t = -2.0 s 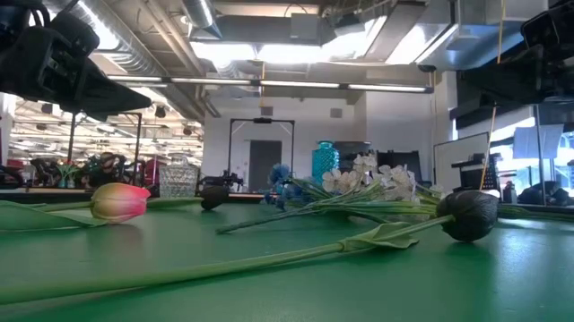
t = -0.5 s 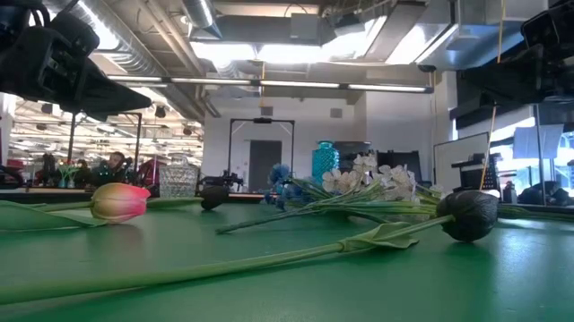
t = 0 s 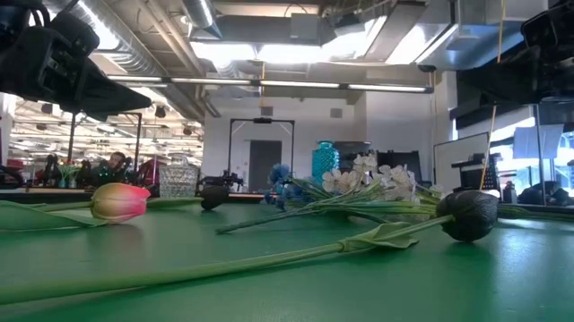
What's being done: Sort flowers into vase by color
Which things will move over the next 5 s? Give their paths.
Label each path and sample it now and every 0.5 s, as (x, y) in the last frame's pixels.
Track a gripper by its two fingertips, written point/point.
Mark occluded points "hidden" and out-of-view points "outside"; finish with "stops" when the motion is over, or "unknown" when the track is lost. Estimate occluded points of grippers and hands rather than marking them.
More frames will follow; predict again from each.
pink tulip: (453, 208) (453, 208) (453, 208) (453, 208) (453, 208) (453, 208) (453, 208) (453, 208) (453, 208) (448, 196) (408, 108)
robot's right gripper: (460, 78)/(459, 78) (457, 84)/(457, 84) (456, 86)/(456, 86) (444, 90)/(444, 91) (451, 69)/(451, 69) (445, 116)/(445, 117) (442, 140)/(442, 140) (467, 197)/(474, 196) (454, 213)/(465, 209) (466, 211)/(467, 211) (413, 136)/(413, 136)

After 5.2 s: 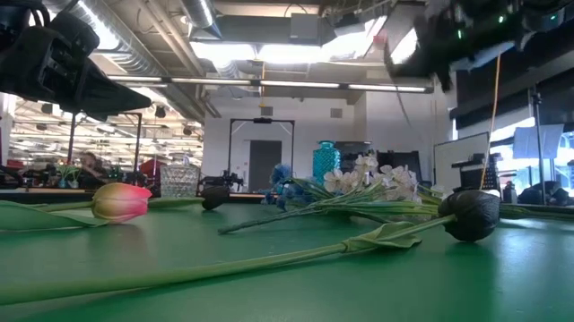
pink tulip: (392, 73) (358, 65) (333, 63) (333, 82) (348, 99) stops
white flower bunch: (345, 195) (345, 195) (345, 195) (345, 195) (345, 195) (345, 195) (345, 195) (345, 195) (345, 195) (356, 195) (366, 195)
robot's left gripper: (149, 102)/(149, 102) (149, 102)/(149, 102) (149, 102)/(149, 102) (149, 102)/(149, 102) (149, 102)/(149, 102) (149, 102)/(149, 102) (152, 56)/(152, 56) outside (311, 99)/(312, 96) (303, 189)/(315, 183) (303, 221)/(315, 219)
robot's right gripper: (386, 68)/(386, 69) (343, 30)/(343, 30) (330, 60)/(330, 60) (328, 78)/(332, 83) (372, 48)/(379, 63) outside/(422, 1) (446, 2)/(426, 44) outside/(420, 20) outside outside/(432, 21) outside/(430, 25)

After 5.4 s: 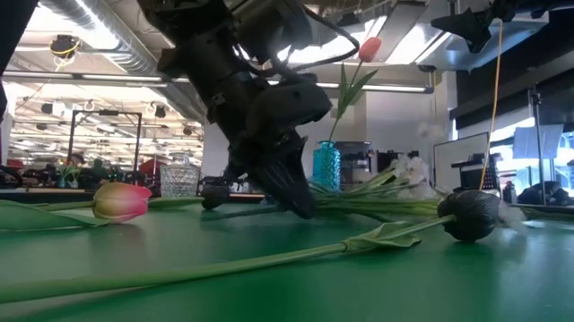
white flower bunch: (375, 195) hidden hidden hidden (329, 31) (335, 40) (340, 48) (345, 56) (350, 63) (356, 69) (354, 73)
robot's left gripper: (309, 212)/(310, 212) (283, 3)/(283, 2) outside (290, 15)/(290, 14) (328, 67)/(328, 67) (334, 86)/(334, 86) (331, 90)/(331, 90) (351, 97)/(352, 97) (345, 99)/(345, 99) (351, 98)/(351, 98) (344, 113)/(345, 113)
robot's right gripper: outside/(430, 25) outside/(430, 23) outside/(430, 24) outside/(428, 32) (420, 21)/(415, 51) (422, 17)/(416, 49) (421, 18)/(415, 48) (421, 16)/(415, 47) (423, 15)/(416, 47) (426, 24)/(419, 56) (427, 25)/(420, 57)

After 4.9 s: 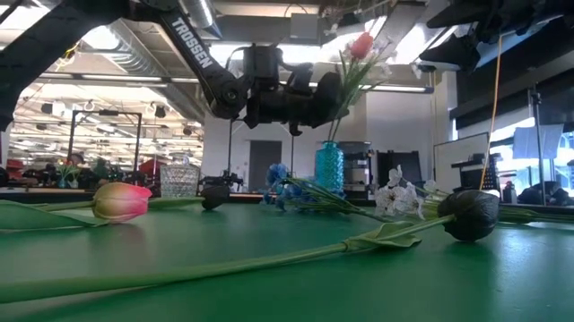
pink tulip: (345, 94) (327, 95) (309, 96) (296, 93) (305, 96) stops
white flower bunch: (358, 73) (339, 71) (319, 69) (307, 81) (305, 94) (299, 88) (293, 90) (288, 103) (285, 112) stops
turquoise glass vase: (329, 174) (313, 174) (298, 174) (287, 175) stops
robot's left gripper: (345, 112)/(346, 111) (340, 101)/(341, 101) (313, 108)/(313, 108) (301, 114)/(302, 113) (302, 133)/(306, 127) (299, 117)/(305, 112) (293, 124)/(301, 122) (277, 111)/(287, 112) (227, 101)/(232, 101) (123, 157)/(123, 163) (136, 186)/(135, 190)
robot's right gripper: (427, 25)/(420, 57) (427, 25)/(419, 56) (427, 26)/(420, 57) (423, 23)/(417, 54) (423, 21)/(417, 52) (423, 21)/(417, 51) (422, 19)/(416, 50) (423, 22)/(417, 52) (421, 45)/(418, 72) (414, 57)/(413, 83) (415, 59)/(414, 84)

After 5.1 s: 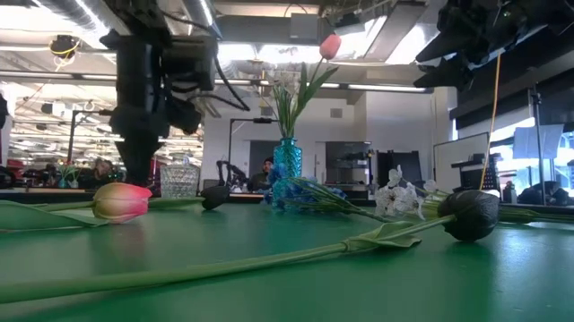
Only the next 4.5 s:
black tulip: (145, 203) (147, 203) (149, 202) (152, 202) (152, 202) (155, 196) (169, 174) hidden hidden (195, 67)
robot's left gripper: (140, 190)/(140, 193) (128, 204)/(128, 207) (149, 172)/(149, 172) (156, 90)/(156, 89) (137, 190)/(137, 192) (125, 218)/(126, 219) (150, 159)/(150, 159) (213, 18)/(213, 18) (201, 61)/(201, 61) (194, 87)/(194, 87)
robot's right gripper: (416, 59)/(414, 85) (416, 59)/(414, 85) (416, 59)/(414, 85) (416, 57)/(415, 85) (416, 56)/(414, 84) (417, 52)/(414, 82) (418, 46)/(415, 79) stops

